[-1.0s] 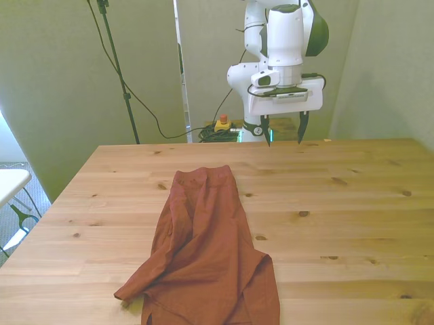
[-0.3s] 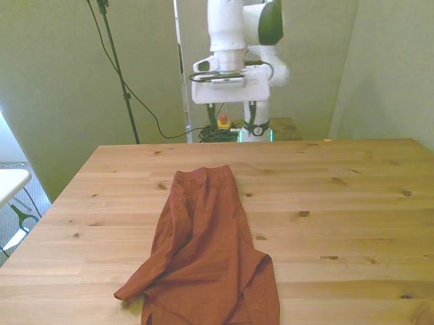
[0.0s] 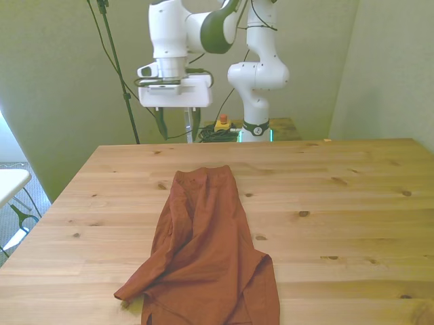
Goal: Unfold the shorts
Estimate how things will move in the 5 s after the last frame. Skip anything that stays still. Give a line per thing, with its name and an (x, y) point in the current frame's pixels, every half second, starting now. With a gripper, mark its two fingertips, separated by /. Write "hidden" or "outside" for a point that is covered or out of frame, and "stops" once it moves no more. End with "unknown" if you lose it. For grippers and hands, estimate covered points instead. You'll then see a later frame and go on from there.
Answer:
rust-orange shorts: (207, 255) (207, 255) (207, 255) (207, 255) (207, 255) (207, 255) (207, 254) (207, 252) (212, 249) stops
gripper: (164, 139)/(189, 141) (150, 165)/(173, 163) (166, 176)/(188, 169) (172, 177)/(194, 167) (178, 180)/(200, 168) (182, 177)/(194, 171) (184, 172)/(187, 171) (215, 158)/(215, 158) (255, 150)/(255, 150) (276, 156)/(281, 150) (234, 182)/(257, 171)

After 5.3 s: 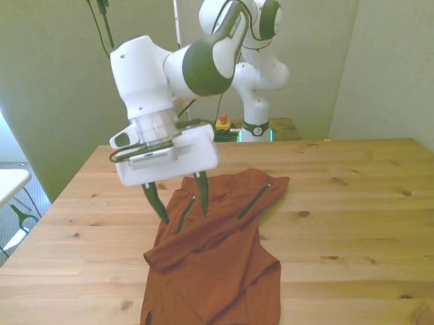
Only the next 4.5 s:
rust-orange shorts: (214, 246) (214, 246) (214, 246) (214, 246) (215, 246) (215, 246) (217, 246) (232, 250) (244, 253) (244, 255)
gripper: (167, 224)/(202, 219) (144, 243)/(173, 257) (153, 246)/(178, 262) (157, 252)/(179, 266) (162, 254)/(174, 260) (176, 251)/(179, 252) (242, 246)/(242, 246) (331, 261)/(331, 261) (343, 240)/(345, 240) (309, 195)/(333, 193)

